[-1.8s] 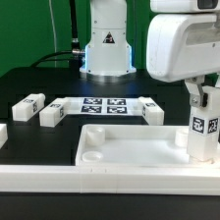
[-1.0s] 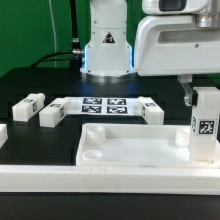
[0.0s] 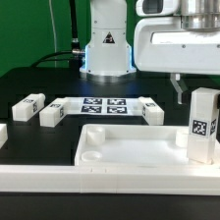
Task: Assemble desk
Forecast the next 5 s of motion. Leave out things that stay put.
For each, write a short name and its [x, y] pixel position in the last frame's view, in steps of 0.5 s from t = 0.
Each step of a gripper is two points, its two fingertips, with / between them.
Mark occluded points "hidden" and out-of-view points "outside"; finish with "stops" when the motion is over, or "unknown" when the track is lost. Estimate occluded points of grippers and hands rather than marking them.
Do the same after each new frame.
gripper: [192, 104]/[218, 107] [183, 105]/outside [188, 108]/outside [194, 109]/outside [199, 109]/[215, 101] [201, 107]/[214, 103] [197, 107]/[216, 105] [195, 106]/[217, 107] [195, 105]/[216, 108] [196, 104]/outside [187, 105]/outside

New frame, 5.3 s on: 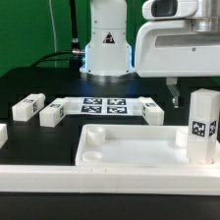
gripper: [186, 106]/outside [189, 110]/outside [192, 112]/outside [200, 110]/[215, 106] [200, 110]/[215, 107] [196, 110]/[217, 108] [195, 108]/[217, 110] [195, 107]/[214, 111] [185, 105]/outside [182, 107]/outside [187, 109]/outside

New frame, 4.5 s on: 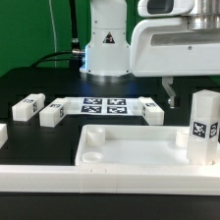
white desk leg with markers: [204, 128] [204, 128] [204, 128] [204, 128] [203, 128] [203, 128] [196, 128] [186, 127] [184, 127] stops
white desk top: [148, 150] [148, 150] [148, 150] [148, 150] [146, 150] [146, 150] [141, 148] [133, 144] stops
gripper: [182, 107]/outside [187, 109]/outside [194, 112]/outside [200, 111]/[217, 106] [201, 109]/[217, 107] [196, 109]/[217, 108] [191, 109]/[213, 110] [177, 108]/[198, 111] [172, 91]/[218, 96] [167, 87]/[214, 89] [168, 87]/[211, 89]

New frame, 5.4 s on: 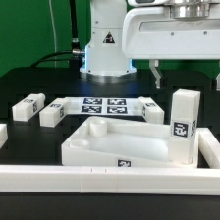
gripper: [167, 88]/[211, 89] [161, 92]/[200, 92] [161, 98]/[198, 97] [155, 99]/[191, 99] [153, 99]/[187, 97] [154, 104]/[186, 100] [154, 105]/[185, 101] [147, 106]/[177, 101] [146, 113]/[175, 107] [143, 111]/[172, 107] [146, 113]/[175, 109]

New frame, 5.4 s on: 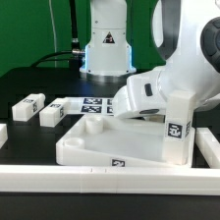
white desk leg with markers: [151, 111] [152, 111] [153, 110] [147, 87] [143, 80] [139, 75] [134, 71] [126, 73] [109, 80] [91, 87] [75, 90]
gripper: [140, 117]/[170, 114] [148, 117]/[165, 115] [151, 116]/[164, 114] [145, 86]/[159, 83] [142, 87]/[157, 84] [134, 59]/[151, 56] [126, 59]/[143, 56] [119, 51]/[137, 49] [101, 49]/[121, 49] [77, 52]/[96, 55] [74, 55]/[94, 58]

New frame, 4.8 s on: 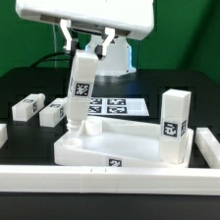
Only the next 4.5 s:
white desk leg with markers: [81, 91] [66, 88] [66, 89] [72, 89] [69, 91] [73, 92] [75, 94] [75, 97] [75, 104] [76, 107]
gripper: [75, 55]/[94, 58] [62, 54]/[82, 56] [57, 54]/[78, 57] [60, 52]/[81, 54] [61, 55]/[82, 56] [60, 60]/[81, 60] [64, 61]/[85, 61] [64, 63]/[84, 64] [63, 73]/[83, 73] [64, 76]/[84, 76]

